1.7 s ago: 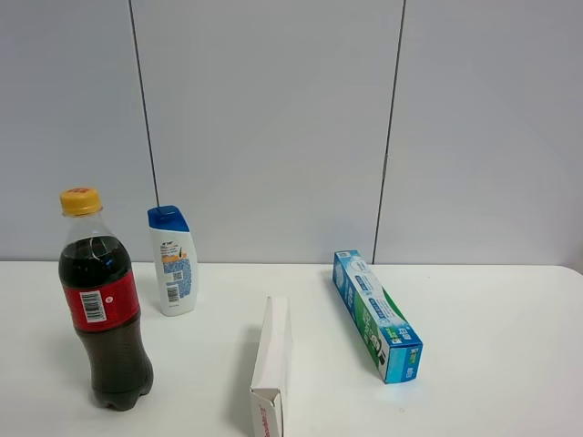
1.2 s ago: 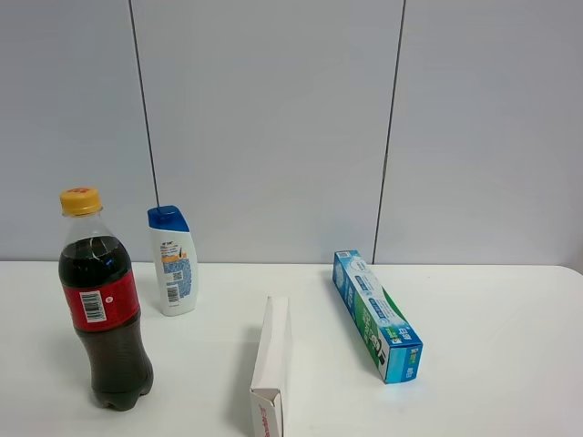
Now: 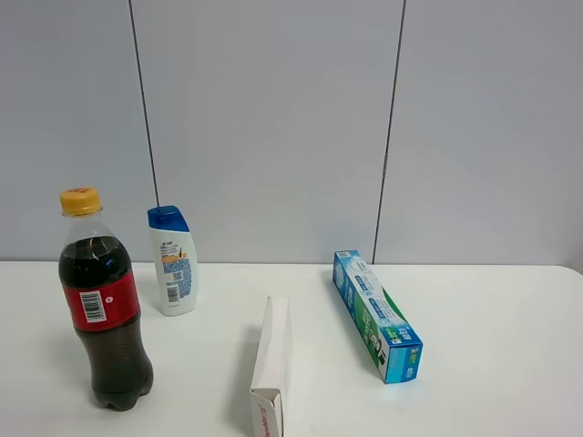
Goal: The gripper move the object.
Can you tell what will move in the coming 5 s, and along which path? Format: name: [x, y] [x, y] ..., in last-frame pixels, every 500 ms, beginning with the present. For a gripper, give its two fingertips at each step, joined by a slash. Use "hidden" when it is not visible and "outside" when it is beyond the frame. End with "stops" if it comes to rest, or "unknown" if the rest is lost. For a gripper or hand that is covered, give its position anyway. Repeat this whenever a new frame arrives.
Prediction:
black robot gripper: outside outside outside outside outside outside outside outside [150, 309]/[108, 277] [159, 317]/[118, 286] [159, 317]/[121, 286]

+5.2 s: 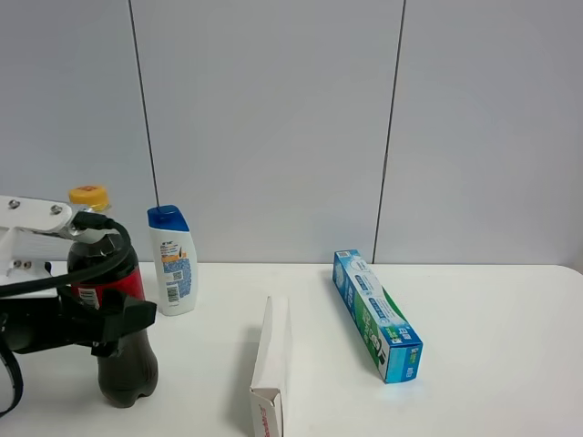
cola bottle with yellow cap: [113, 302] [113, 302] [113, 302] [114, 303] [114, 282] [112, 229] [110, 175] [144, 149] [239, 171] [334, 193] [380, 241]
black robot gripper: [155, 313]/[118, 282] [151, 294]/[117, 266] [166, 287]/[128, 261] [157, 286]/[129, 265] [151, 263]/[128, 246] [150, 204]/[124, 191] [148, 146]/[121, 137] [182, 115]/[154, 108] [281, 135]/[251, 126] [379, 155]/[349, 144] [427, 213]/[398, 198]

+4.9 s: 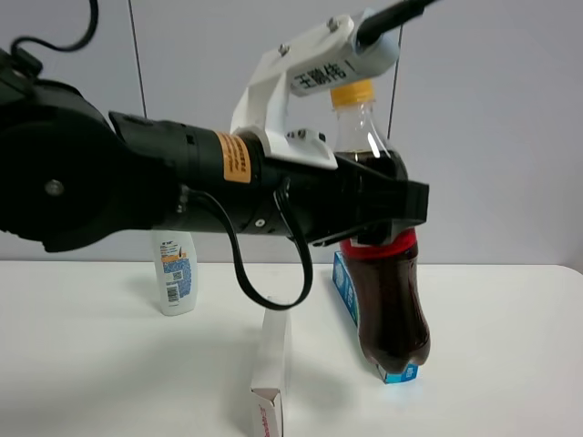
cola bottle with yellow cap: [380, 235] [380, 272] [378, 292] [377, 313] [375, 320] [373, 319] [373, 319] [371, 323] stops
black robot gripper: [427, 204]/[397, 189] [427, 261]/[405, 242] [425, 286]/[409, 264] [420, 318]/[414, 291] [418, 339]/[419, 307] [417, 343]/[420, 309] [417, 343]/[420, 309] [415, 346]/[418, 311] [415, 342]/[424, 310] [418, 334]/[436, 305] [406, 310]/[425, 283]

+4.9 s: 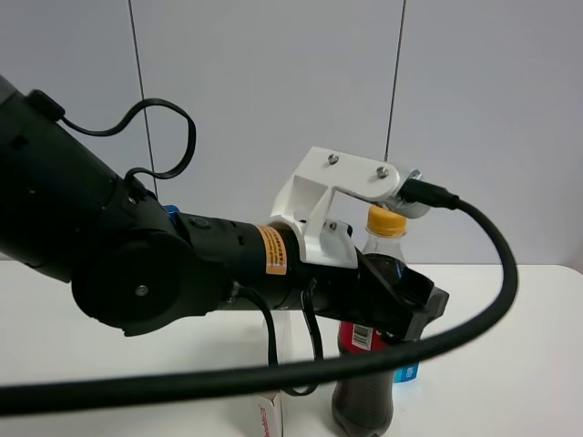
black robot gripper: [420, 328]/[445, 301] [361, 255]/[365, 223] [302, 182]/[286, 145] [254, 124]/[222, 82] outside outside outside outside outside outside outside

